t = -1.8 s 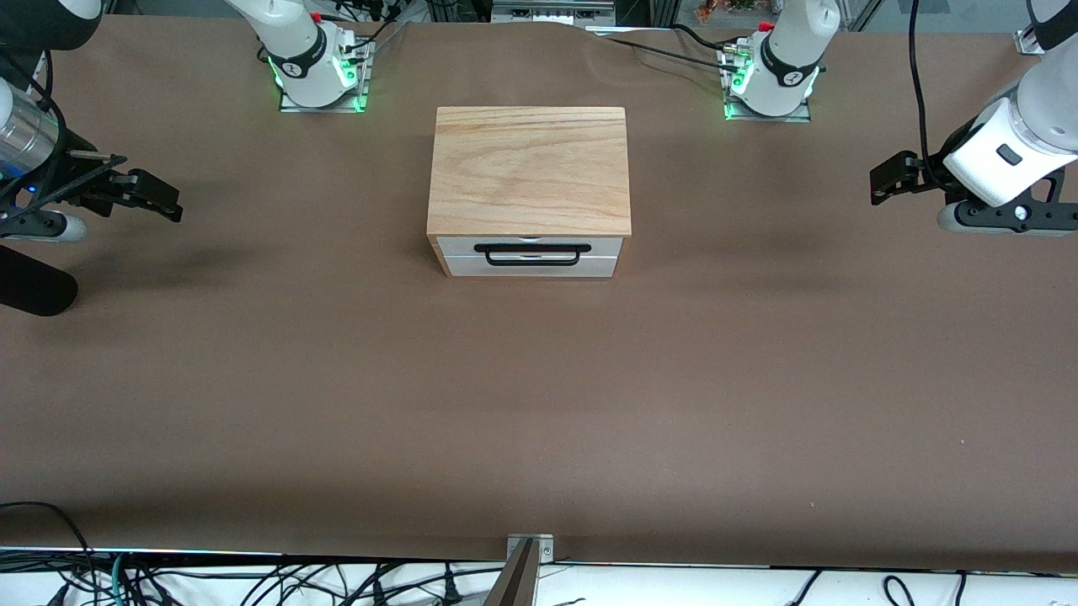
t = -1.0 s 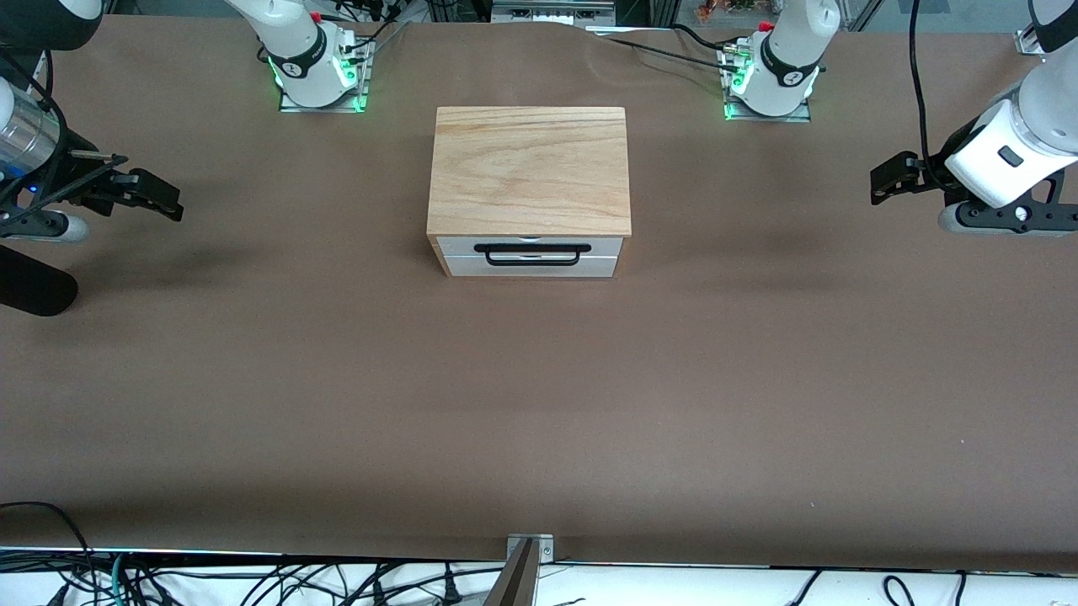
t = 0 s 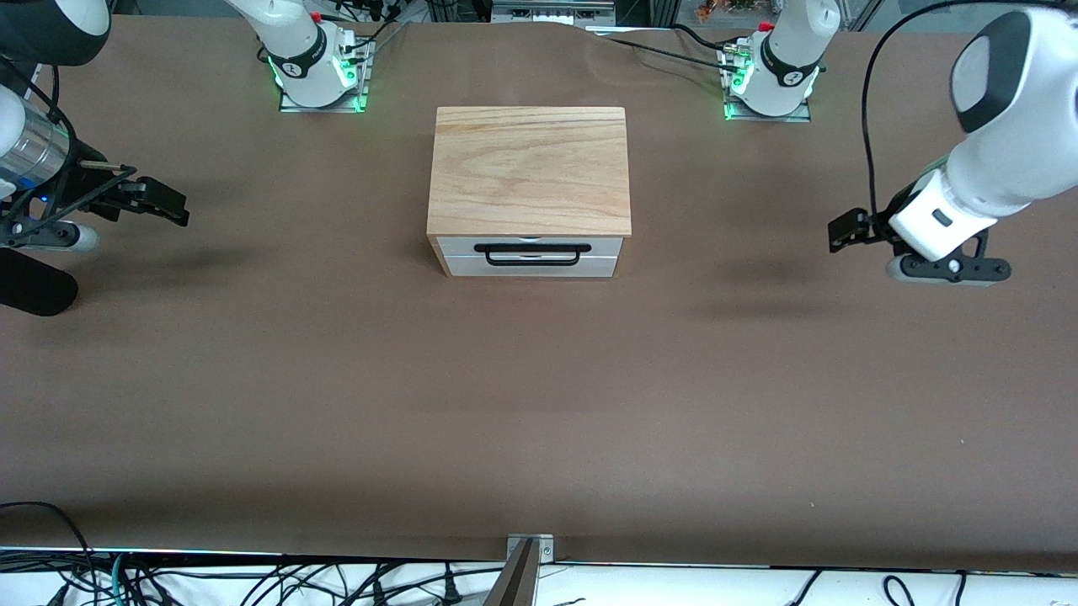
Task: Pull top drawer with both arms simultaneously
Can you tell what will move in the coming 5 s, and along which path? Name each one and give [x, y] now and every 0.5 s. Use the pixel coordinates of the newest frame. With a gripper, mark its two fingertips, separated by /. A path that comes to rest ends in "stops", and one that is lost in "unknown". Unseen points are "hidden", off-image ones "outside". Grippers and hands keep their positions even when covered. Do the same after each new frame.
robot's left gripper: [833, 245]/[892, 249] [786, 265]/[835, 266] [731, 271]/[767, 275] [688, 280]/[708, 295] [655, 255]/[655, 280] [597, 251]/[593, 275] [578, 256]/[576, 275] [569, 253]/[568, 267] stops
robot's right gripper: [120, 216]/[182, 221] [136, 221]/[196, 224] [222, 240]/[268, 240] [331, 268]/[353, 261] [435, 282]/[442, 269] [483, 271]/[485, 252] [496, 267]/[497, 256] stops

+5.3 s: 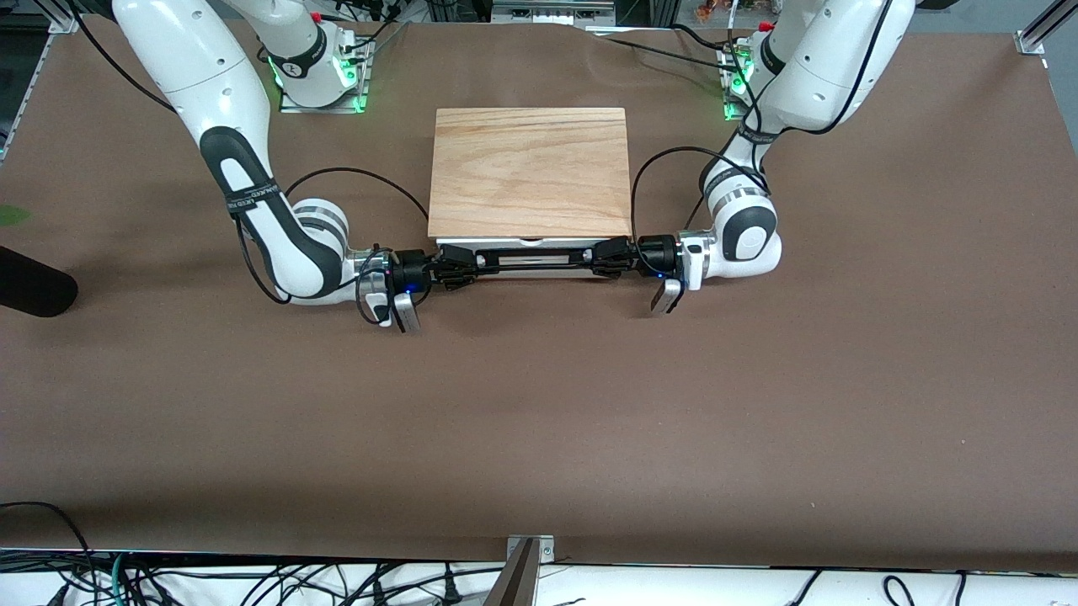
wooden drawer with white front and black handle: [529, 194] [530, 200] [531, 206] [531, 207] [531, 209] [531, 209] [531, 217] [531, 226] [530, 235] [530, 246] [529, 257]
robot's left gripper: [569, 259]/[569, 263] [571, 268]/[571, 272] [571, 275]/[570, 278] [571, 276]/[571, 280] [571, 278]/[571, 281] [571, 279]/[571, 282] [571, 289]/[571, 293] [571, 296]/[571, 300] [570, 308]/[570, 311] [571, 320]/[571, 323] [571, 332]/[571, 334]
robot's right gripper: [501, 265]/[501, 261] [502, 274]/[502, 270] [501, 280]/[502, 277] [501, 282]/[502, 278] [501, 283]/[502, 279] [501, 284]/[502, 280] [500, 294]/[500, 290] [499, 300]/[500, 296] [498, 311]/[499, 308] [498, 322]/[498, 318] [497, 333]/[498, 330]

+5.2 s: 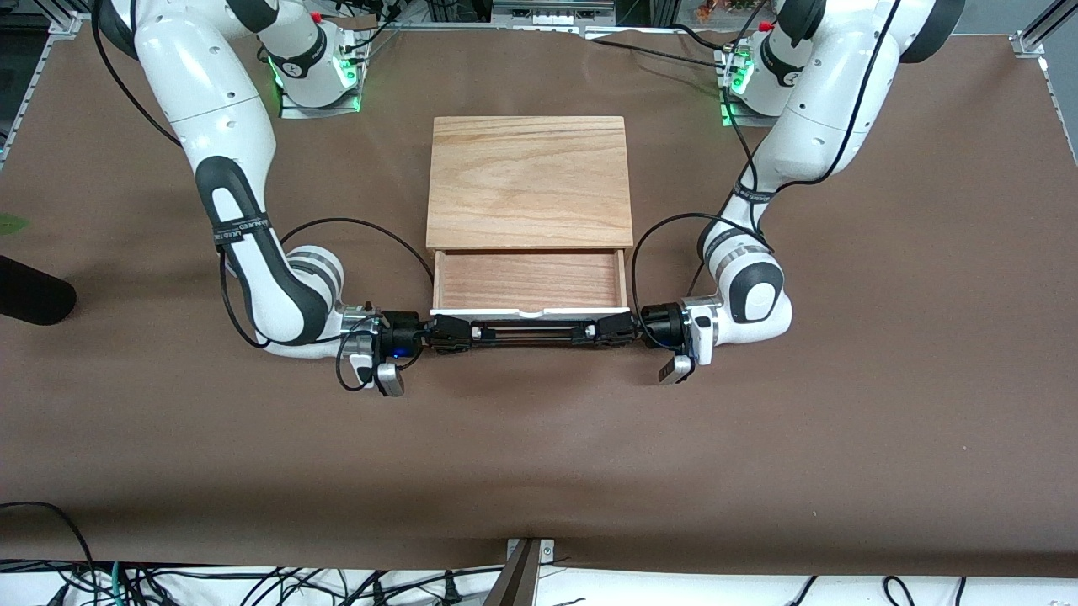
robot's left gripper: [571, 336]/[571, 338] [571, 342]/[570, 344] [570, 346]/[569, 348] [570, 349]/[569, 351] [581, 363]/[581, 365] [610, 377]/[607, 380] [613, 377]/[609, 378] [614, 373]/[610, 373] [618, 364]/[614, 367] [624, 353]/[620, 356] [645, 352]/[646, 354]

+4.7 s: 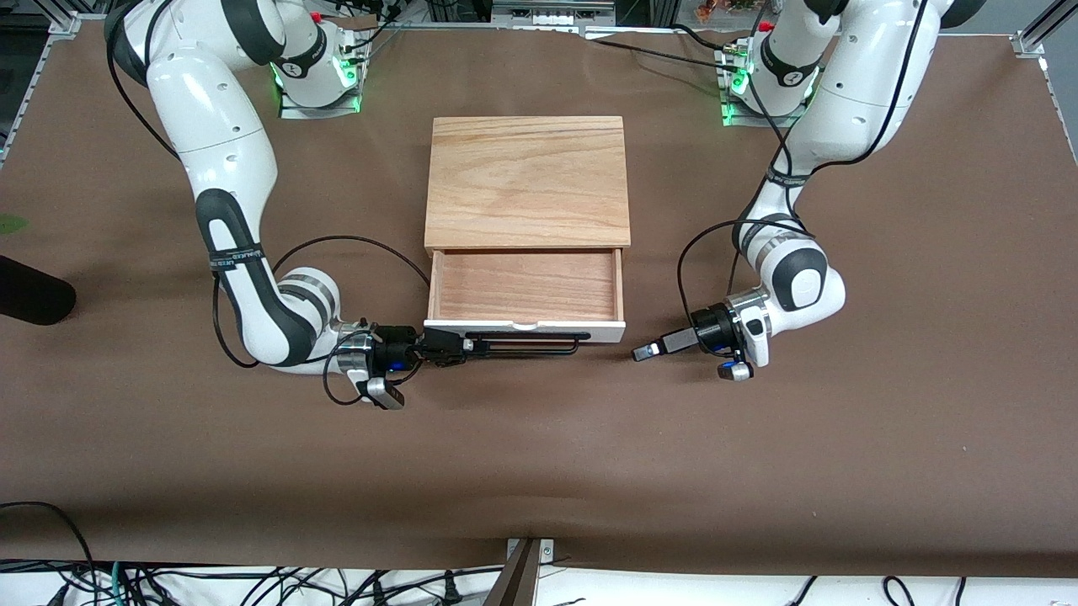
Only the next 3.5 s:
robot's left gripper: [633, 356]/[631, 356] [649, 344]/[656, 348] [662, 340]/[671, 344] [661, 339]/[669, 342] [668, 335]/[680, 338] [683, 319]/[704, 321] [735, 274]/[770, 279] [810, 223]/[859, 231]
robot's right gripper: [492, 349]/[491, 346] [492, 348]/[491, 345] [493, 347]/[491, 343] [487, 350]/[481, 332] [464, 348]/[463, 326] [392, 342]/[409, 316] [279, 306]/[321, 282] [162, 247]/[224, 234]

